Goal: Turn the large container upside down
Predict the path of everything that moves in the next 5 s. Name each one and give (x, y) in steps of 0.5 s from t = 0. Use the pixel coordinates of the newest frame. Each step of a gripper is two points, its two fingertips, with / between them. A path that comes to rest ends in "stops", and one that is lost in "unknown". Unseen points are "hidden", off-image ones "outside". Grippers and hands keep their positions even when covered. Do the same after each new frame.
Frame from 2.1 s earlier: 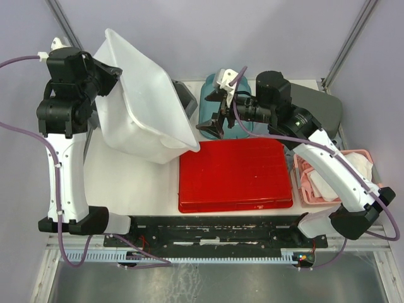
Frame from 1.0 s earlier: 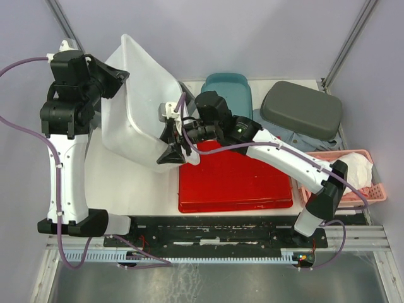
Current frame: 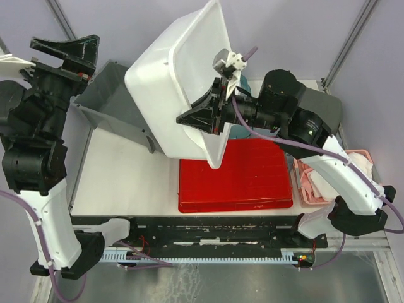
white plastic tub: (181, 88) (132, 130) (95, 166) (99, 169) (123, 159) (128, 157) (123, 160) (118, 171) (117, 174) stops
robot's left gripper: (85, 57)/(96, 36) (26, 45)/(27, 35) (25, 41)/(21, 34) (46, 40)/(45, 29) (65, 42)/(68, 28) (75, 43)/(80, 27) (81, 44)/(86, 27) (83, 45)/(88, 29) (97, 52)/(104, 36) (152, 95)/(174, 86) (175, 111)/(195, 113)
robot's right gripper: (177, 116)/(178, 114) (143, 122)/(143, 121) (100, 162)/(100, 161) (110, 162)/(110, 162) (152, 142)/(152, 143) (161, 140)/(160, 141) (157, 148)/(158, 152) (166, 166)/(176, 174) (167, 158)/(182, 159) (221, 122)/(241, 124) (250, 122)/(271, 127)

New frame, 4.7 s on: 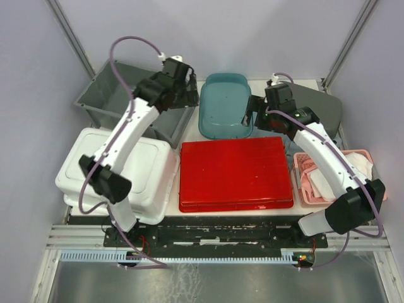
large grey crate: (137, 103) (137, 103) (140, 103) (143, 102) (155, 104) (159, 100) (176, 87) (186, 79) (173, 79) (164, 79) (164, 79)
teal tray: (225, 106) (225, 106) (226, 106) (226, 106) (237, 106) stops
robot's left gripper: (169, 104)/(192, 101) (177, 117)/(195, 120) (178, 123)/(189, 123) (191, 118)/(198, 118) (211, 119)/(217, 119) (210, 112)/(216, 111) (213, 78)/(218, 76) (201, 44)/(203, 41) (161, 46)/(163, 40) (136, 43)/(147, 27) (141, 42)/(166, 38)
robot's right gripper: (242, 122)/(264, 126) (250, 123)/(271, 129) (250, 125)/(271, 130) (252, 124)/(273, 130) (257, 125)/(277, 131) (261, 124)/(282, 131) (260, 125)/(281, 133) (260, 128)/(280, 136) (259, 129)/(279, 136) (258, 129)/(278, 136) (255, 131)/(274, 138)

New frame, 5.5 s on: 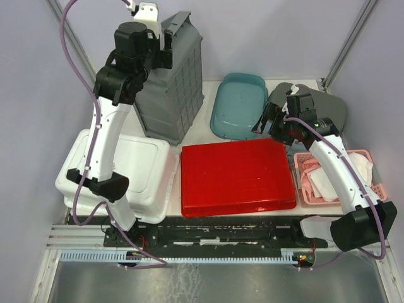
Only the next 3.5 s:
large grey crate: (164, 79) (162, 78) (152, 76) (148, 77) (153, 84) (155, 93) (154, 101) (153, 108)
robot's left gripper: (139, 49)/(166, 51) (147, 54)/(158, 57) (138, 50)/(138, 51) (98, 66)/(98, 66) (100, 79)/(101, 79) (104, 87)/(105, 87) (84, 79)/(104, 71) (161, 90)/(184, 90)
robot's right gripper: (253, 130)/(272, 138) (252, 129)/(270, 138) (251, 129)/(269, 137) (250, 129)/(269, 138) (250, 131)/(269, 139) (248, 131)/(267, 139) (249, 130)/(267, 138) (272, 110)/(295, 118)

